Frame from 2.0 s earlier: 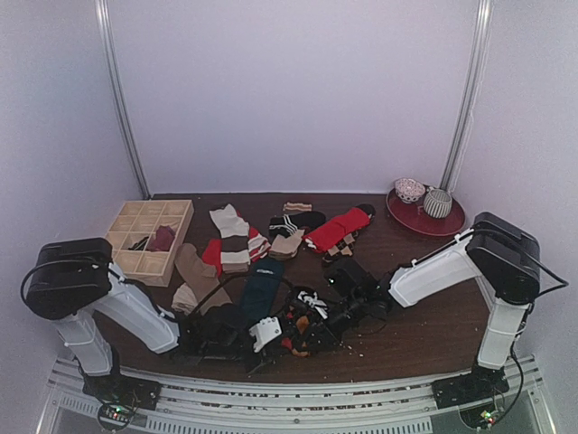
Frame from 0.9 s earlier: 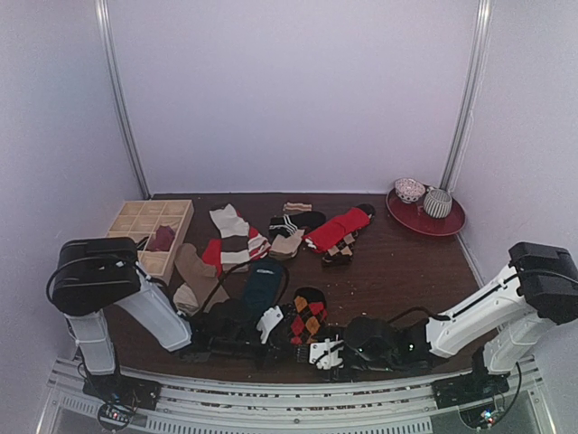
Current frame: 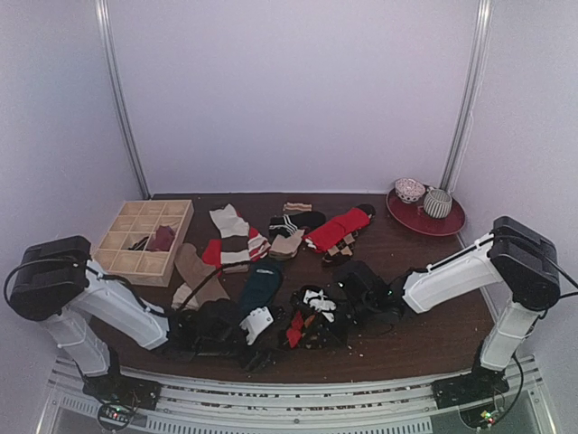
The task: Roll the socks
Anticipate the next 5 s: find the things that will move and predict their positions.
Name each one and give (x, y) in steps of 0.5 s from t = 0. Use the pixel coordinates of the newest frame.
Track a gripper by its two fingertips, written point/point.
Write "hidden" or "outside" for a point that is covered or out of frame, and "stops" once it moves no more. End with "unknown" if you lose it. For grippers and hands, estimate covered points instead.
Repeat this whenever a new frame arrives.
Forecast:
black, red and orange argyle socks: (305, 319) (308, 319) (310, 318) (312, 317) (318, 312) (319, 311) (319, 311) (315, 314) (312, 317) stops
left gripper: (274, 363)/(276, 350) (289, 354)/(287, 342) (301, 347)/(296, 337) (304, 343)/(301, 337) (310, 339)/(308, 335) (311, 338)/(308, 333) (311, 337)/(308, 333) (295, 344)/(299, 335) (285, 350)/(292, 336) (308, 348)/(301, 336) (310, 347)/(305, 337)
right gripper: (302, 337)/(306, 343) (305, 334)/(309, 339) (307, 331)/(312, 336) (311, 332)/(320, 339) (325, 343)/(350, 356) (321, 345)/(336, 362) (315, 338)/(329, 355) (311, 332)/(320, 343) (308, 329)/(313, 334) (311, 336)/(315, 341) (312, 336)/(318, 342)

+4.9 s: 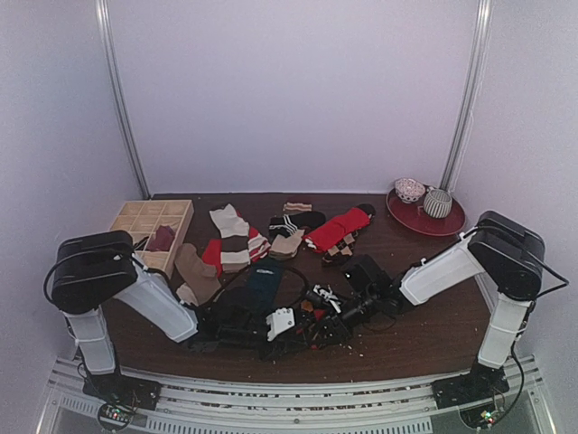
left gripper: (310, 347)/(304, 337) (312, 344)/(308, 337) (313, 340)/(311, 335) (313, 339)/(311, 335) (310, 342)/(308, 335) (283, 343)/(291, 333) (280, 345)/(285, 333) (298, 345)/(295, 334) (303, 343)/(300, 332) stops
right gripper: (312, 336)/(316, 342) (316, 335)/(326, 344) (323, 364)/(353, 379) (317, 354)/(335, 370) (312, 343)/(331, 359) (309, 329)/(321, 339) (306, 323)/(311, 328) (308, 324)/(313, 329) (310, 324)/(314, 329) stops

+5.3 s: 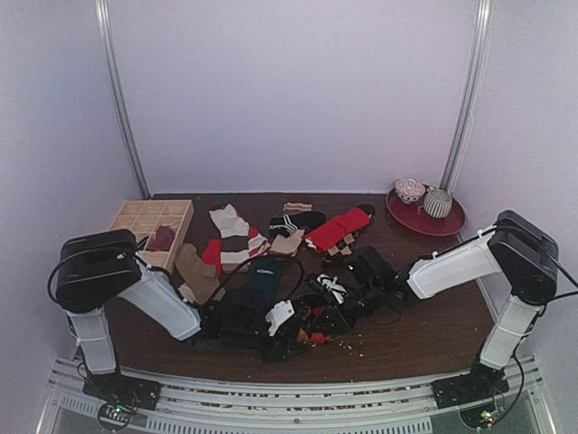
left gripper: (307, 349)/(301, 332) (280, 363)/(289, 352) (299, 354)/(302, 336) (302, 349)/(302, 334) (308, 342)/(306, 333) (313, 336)/(310, 331) (314, 331)/(312, 327) stops
right gripper: (313, 325)/(318, 330) (312, 325)/(316, 330) (312, 325)/(317, 330) (312, 325)/(317, 330) (313, 324)/(318, 330) (322, 325)/(333, 334) (334, 329)/(354, 344) (332, 334)/(350, 350) (325, 331)/(342, 346) (333, 334)/(351, 352) (329, 330)/(348, 346)

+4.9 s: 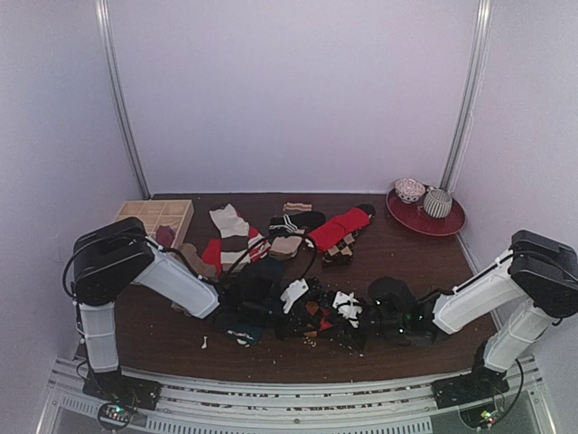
black, red and orange argyle socks: (321, 315) (322, 316) (323, 316) (325, 316) (326, 316) (328, 316) (329, 319) (329, 325) stops
left gripper: (315, 329)/(313, 325) (315, 334)/(314, 324) (270, 344)/(283, 333) (297, 343)/(302, 330) (322, 340)/(318, 328) (324, 334)/(320, 325) (322, 332)/(320, 328) (320, 339)/(319, 334) stops
right gripper: (330, 331)/(349, 347) (327, 326)/(341, 340) (331, 325)/(335, 332) (331, 325)/(335, 332) (331, 325)/(335, 332) (332, 325)/(335, 332) (334, 327)/(340, 334) (337, 330)/(350, 341) (337, 348)/(365, 365) (334, 350)/(362, 370) (332, 349)/(360, 372)

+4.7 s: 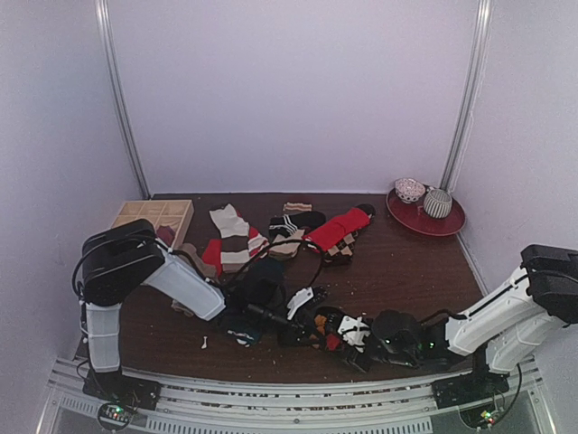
left gripper: (320, 343)/(319, 337) (320, 344)/(318, 337) (320, 347)/(317, 338) (320, 350)/(315, 339) (319, 353)/(313, 340) (320, 351)/(314, 341) (323, 346)/(319, 339) (324, 344)/(322, 339) (325, 344)/(323, 339) (319, 345)/(319, 338) (308, 345)/(312, 337)
right gripper: (333, 351)/(361, 372) (331, 349)/(357, 371) (329, 348)/(347, 364) (327, 346)/(337, 357) (326, 345)/(329, 352) (325, 345)/(329, 352) (326, 344)/(330, 351) (332, 345)/(347, 358) (336, 351)/(364, 371) (332, 349)/(357, 367) (327, 340)/(342, 353)

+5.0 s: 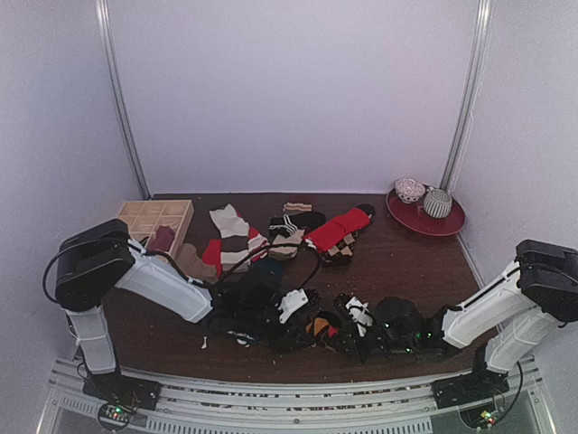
left gripper: (308, 345)/(312, 337) (301, 343)/(309, 336) (319, 347)/(312, 337) (313, 350)/(306, 339) (309, 351)/(302, 340) (312, 347)/(307, 338) (314, 344)/(310, 336) (317, 340)/(314, 334) (319, 338)/(317, 333) (318, 338)/(316, 333) (306, 343)/(309, 336)
right gripper: (327, 340)/(341, 353) (322, 342)/(327, 348) (322, 343)/(326, 349) (322, 343)/(326, 349) (322, 343)/(326, 349) (322, 343)/(327, 350) (328, 345)/(340, 357) (334, 347)/(352, 364) (337, 347)/(359, 367) (333, 343)/(355, 359) (329, 339)/(343, 350)

